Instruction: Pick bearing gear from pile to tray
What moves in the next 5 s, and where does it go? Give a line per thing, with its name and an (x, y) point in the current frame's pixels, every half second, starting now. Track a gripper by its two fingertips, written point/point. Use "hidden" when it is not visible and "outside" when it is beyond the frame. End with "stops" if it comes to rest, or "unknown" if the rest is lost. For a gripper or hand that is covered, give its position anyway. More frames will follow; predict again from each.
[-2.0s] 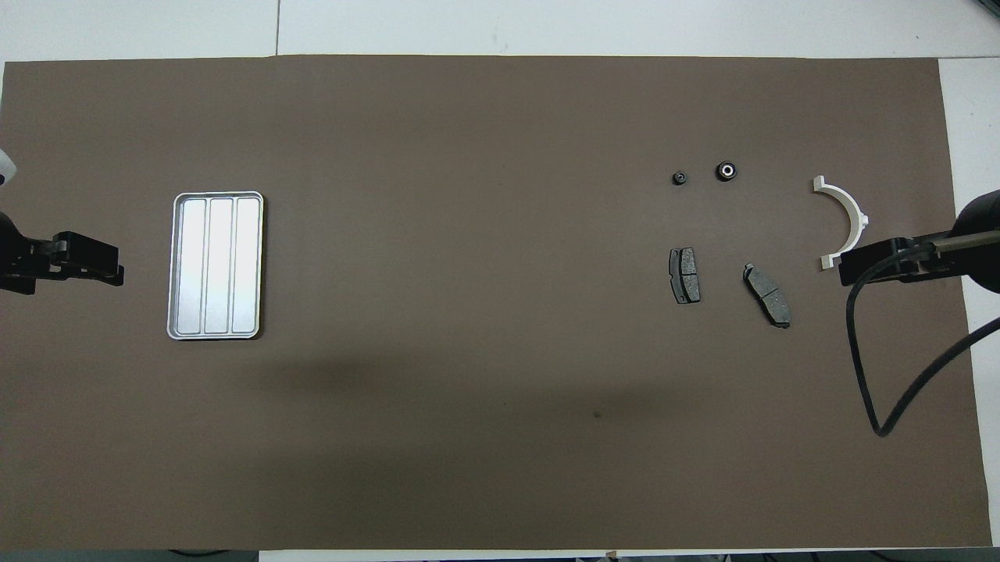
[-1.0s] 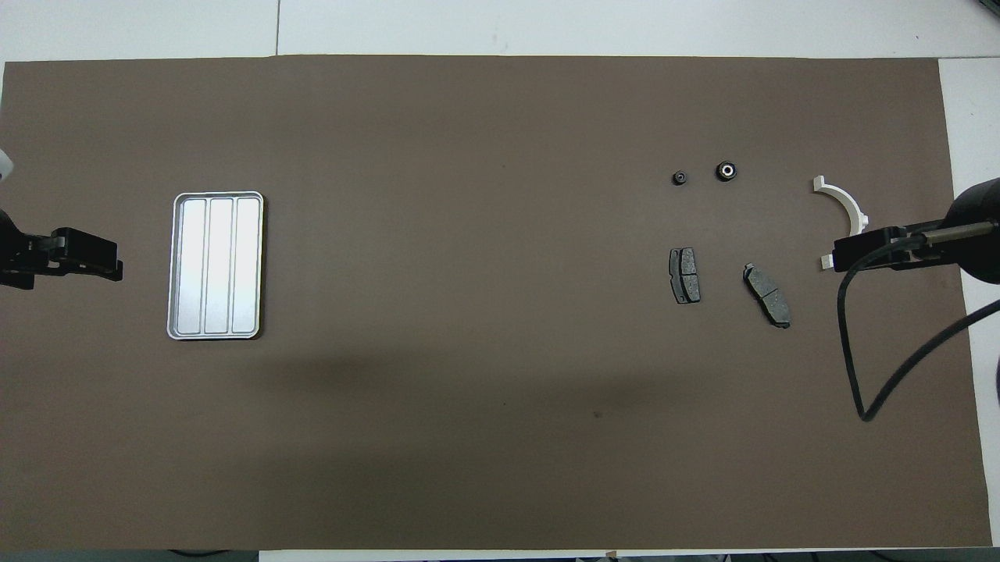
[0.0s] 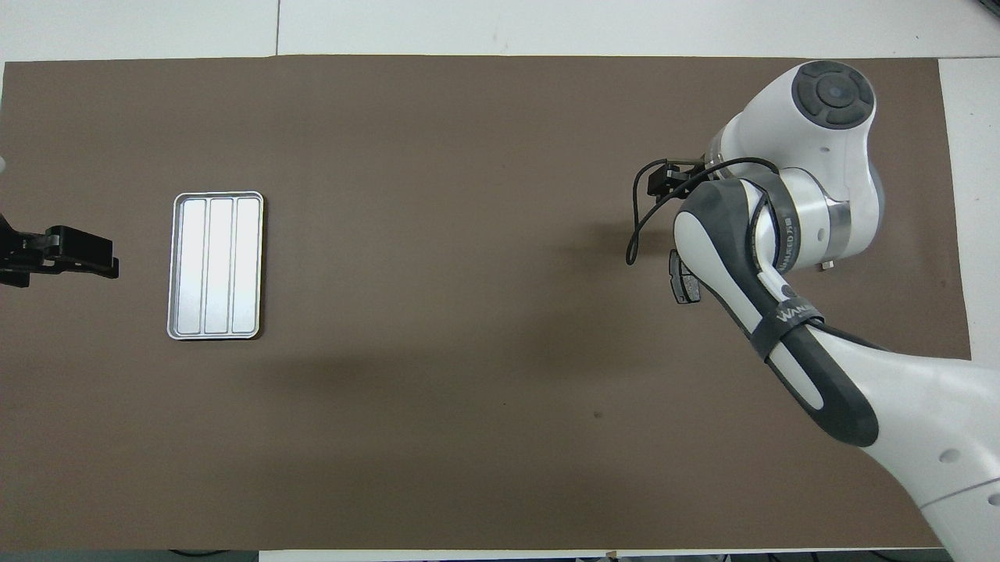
robot's left gripper: (108, 267)/(23, 276) (110, 264)/(25, 273) (131, 266)/(49, 276) (131, 262)/(48, 272) (131, 260)/(49, 270) (133, 258)/(51, 268) (126, 251)/(45, 262) (119, 247)/(39, 259) (132, 248)/(53, 259) (135, 255)/(57, 266) (217, 253)/(140, 268)
robot's right gripper: (711, 203)/(655, 195) (701, 190)/(649, 180) (701, 184)/(654, 172) (687, 171)/(672, 167) (686, 172)/(676, 169) (701, 184)/(689, 181) (539, 237)/(529, 229) (447, 285)/(440, 276) (451, 288)/(444, 280) (462, 296)/(446, 278) (570, 238)/(523, 201)

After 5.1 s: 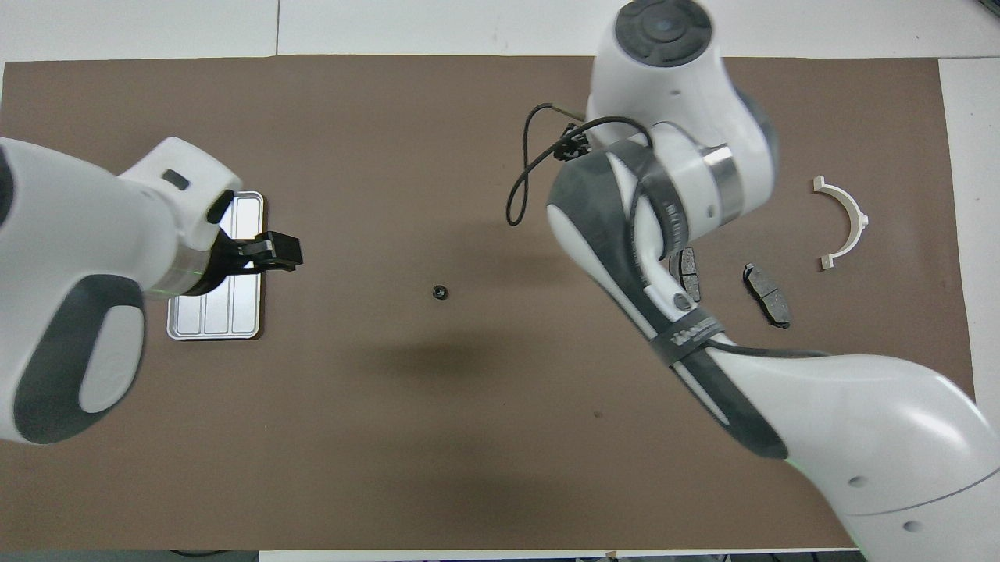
robot's left gripper: (282, 259)/(207, 274) (447, 259)/(386, 273) (460, 255)/(406, 269) (458, 274)/(405, 289) (458, 278)/(407, 293) (458, 281)/(411, 295) (459, 285)/(421, 296) (442, 282)/(429, 286) (244, 238)/(228, 240) (153, 266)/(138, 267) (195, 286)/(180, 287)
robot's right gripper: (632, 206)/(576, 175) (765, 165)/(707, 152) (767, 175)/(713, 161) (752, 173)/(701, 160) (743, 171)/(705, 161) (734, 168)/(715, 163) (748, 177)/(728, 172) (756, 184)/(730, 181) (649, 228)/(626, 214) (499, 266)/(482, 250) (470, 269)/(455, 255)

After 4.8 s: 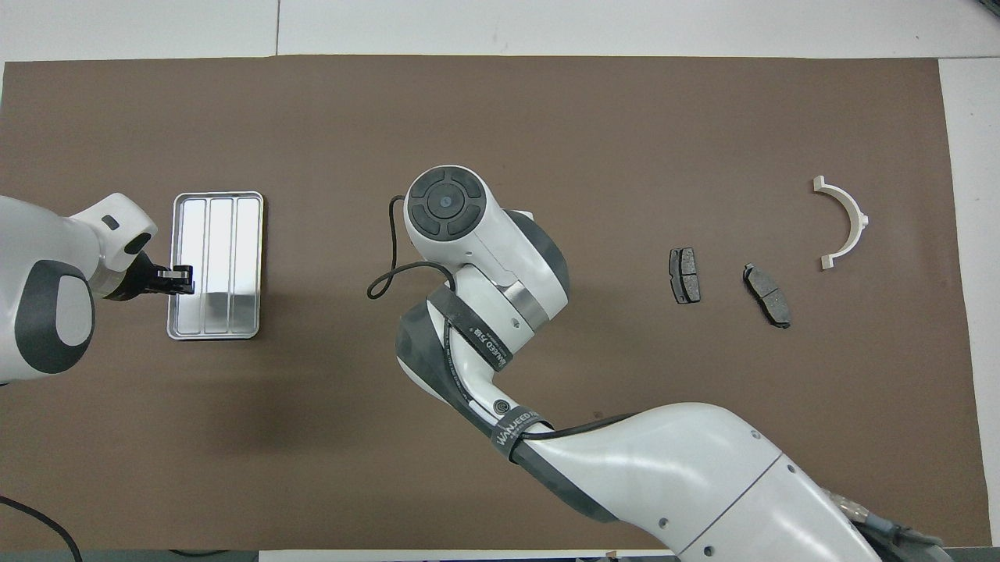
robot's left gripper: (185, 284)/(171, 285) (209, 293)/(195, 294) (213, 296)/(199, 297) (216, 298)/(202, 299) (222, 298)/(204, 299) (234, 270)/(185, 276) (385, 263)/(333, 277) (440, 267)/(394, 280) (459, 259)/(415, 272) (467, 260)/(424, 272) (471, 257)/(427, 268)
robot's right gripper: (476, 273)/(462, 259) (468, 265)/(454, 251) (474, 267)/(456, 250) (523, 244)/(483, 207) (642, 192)/(591, 164) (703, 181)/(646, 165) (778, 172)/(715, 170) (868, 199)/(794, 205) (940, 262)/(852, 266) (956, 284)/(864, 287) (953, 285)/(861, 288)

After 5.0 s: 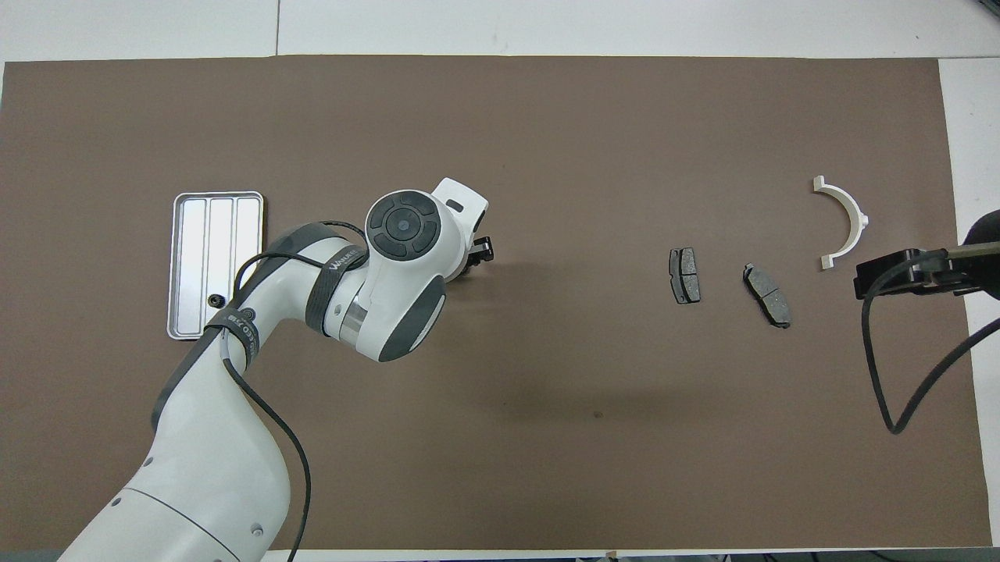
larger black bearing gear with silver centre: (459, 265) hidden hidden hidden hidden hidden hidden hidden hidden hidden (219, 251)
robot's left gripper: (471, 257)/(427, 268) (471, 260)/(428, 271) (460, 261)/(441, 266) (396, 223)/(376, 228) (188, 210)/(163, 212) (191, 239)/(170, 239) (204, 243)/(183, 243) (216, 246)/(196, 247) (224, 250)/(204, 250) (228, 249)/(205, 250) (212, 232)/(153, 234)

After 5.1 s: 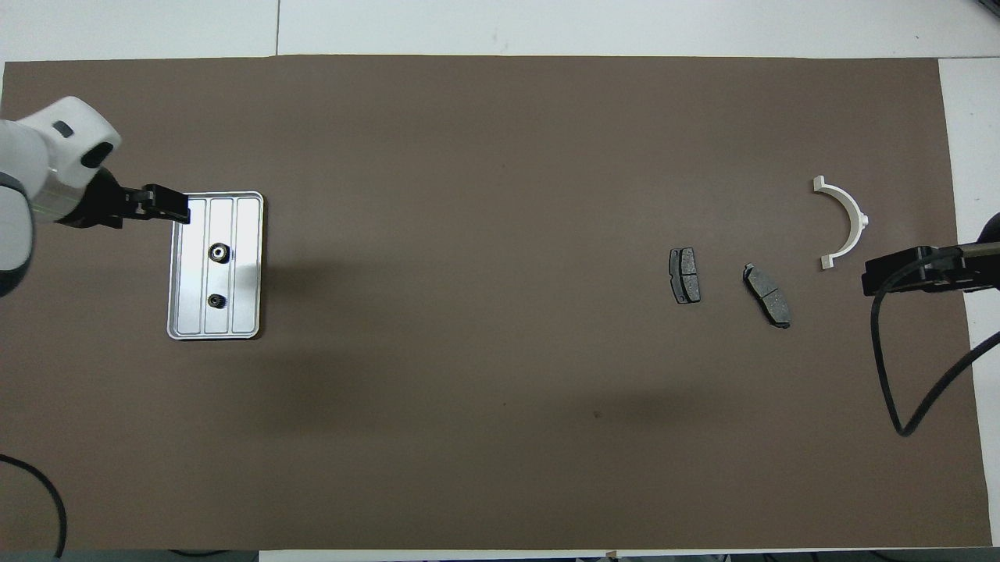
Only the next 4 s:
robot's left gripper: (182, 215)/(118, 219) (83, 225)/outside (89, 264)/(3, 268) (105, 269)/(21, 272) (108, 266)/(24, 269) (144, 277)/(66, 278) (145, 290)/(67, 291) (145, 291)/(68, 293) (146, 299)/(69, 300)

